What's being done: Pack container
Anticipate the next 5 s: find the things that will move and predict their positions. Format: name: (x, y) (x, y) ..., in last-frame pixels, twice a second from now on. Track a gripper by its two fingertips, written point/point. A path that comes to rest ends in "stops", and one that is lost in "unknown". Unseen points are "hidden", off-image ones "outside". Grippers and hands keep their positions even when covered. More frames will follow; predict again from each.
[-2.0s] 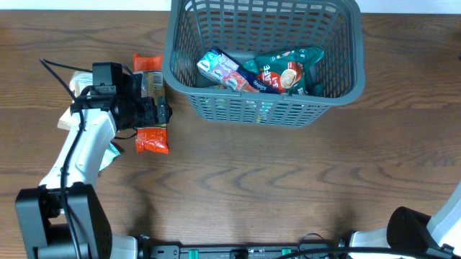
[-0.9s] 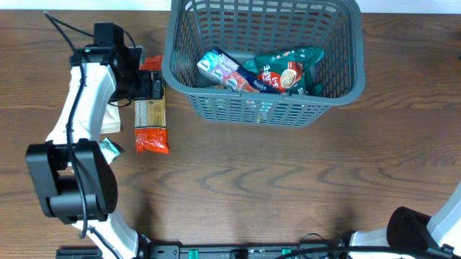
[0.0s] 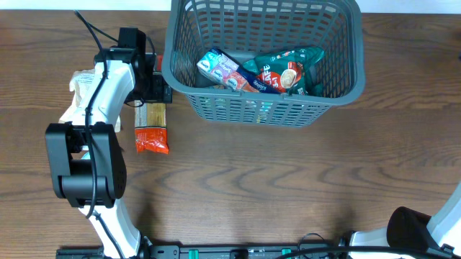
orange-ended spaghetti pack: (151, 103) (151, 103) (151, 103) (151, 103) (150, 101) (138, 90) (118, 46) (163, 32) (173, 30) (204, 38) (235, 46)
robot's left gripper: (138, 95)/(170, 96) (137, 92)/(169, 91) (140, 102)/(171, 102) (140, 99)/(169, 97) (151, 96)/(154, 95) (133, 85)/(137, 85) (110, 23)/(115, 23) (168, 7)/(173, 10) outside (212, 6)/(216, 12) (244, 39)/(246, 44)

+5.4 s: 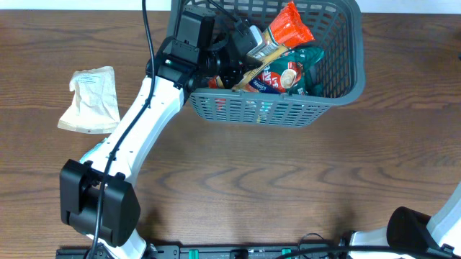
orange-ended spaghetti pack: (260, 52) (258, 73) (258, 78) stops
beige paper pouch: (91, 101) (91, 101) (91, 101) (91, 101) (91, 101) (91, 101) (91, 101) (91, 101) (92, 101) (82, 82) (72, 62)
robot's left gripper: (259, 56)/(260, 60) (248, 40)/(264, 73) (225, 15)/(252, 49) (96, 27)/(146, 43) (7, 76)/(58, 64) (36, 76)/(79, 73) (60, 79)/(97, 79) (72, 94)/(105, 91) (81, 101)/(112, 97) (96, 98)/(98, 98) (86, 84)/(90, 84)

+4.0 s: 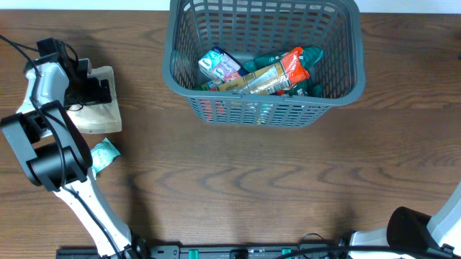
beige paper pouch: (92, 101) (82, 82) (72, 62) (63, 37) (158, 9) (245, 27) (247, 44) (244, 51) (240, 56) (237, 58) (237, 58)
robot's left gripper: (81, 101)/(112, 97) (96, 98)/(98, 98) (86, 84)/(90, 84) (45, 10)/(51, 10) outside (248, 0)/(251, 5) (250, 37)/(253, 41) (240, 27)/(263, 52) outside/(208, 24) (56, 101)/(109, 98) (53, 139)/(97, 128)

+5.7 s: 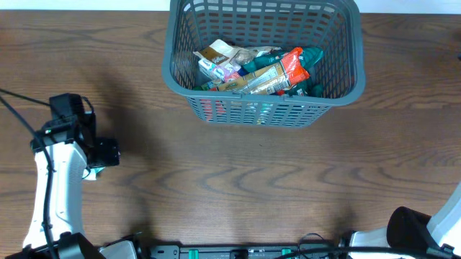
small light teal packet: (97, 159) (97, 159) (97, 161) (93, 162) (89, 157) (70, 88) (148, 32) (238, 27) (263, 40) (261, 54) (258, 61)
robot's left gripper: (71, 157)/(110, 154) (78, 157)/(113, 154) (80, 149)/(113, 151) (94, 152)/(110, 153) (99, 149)/(102, 149) (63, 67)/(67, 67) outside (253, 7)/(256, 11) (271, 29)/(273, 32) (261, 11)/(284, 42) (178, 10)/(218, 29)

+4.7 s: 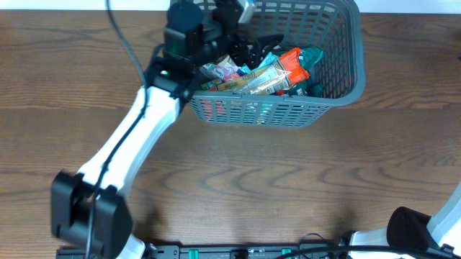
robot's left gripper: (255, 4)/(279, 37) (118, 26)/(167, 37) (88, 41)/(142, 47) (95, 60)/(146, 66) (100, 80)/(148, 86) (99, 80)/(148, 86) (72, 98)/(129, 104) (65, 136)/(121, 137) (85, 134)/(132, 134) (94, 142)/(139, 141) (103, 146)/(144, 145)

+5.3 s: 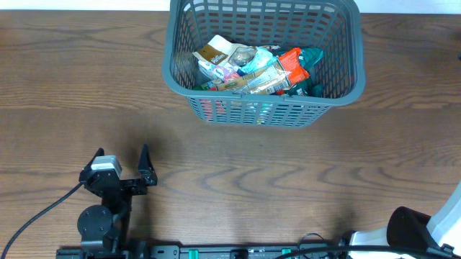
robot's right gripper: outside outside outside outside outside outside outside outside (395, 24)/(445, 47) (393, 20)/(451, 38) (386, 102)/(444, 109)

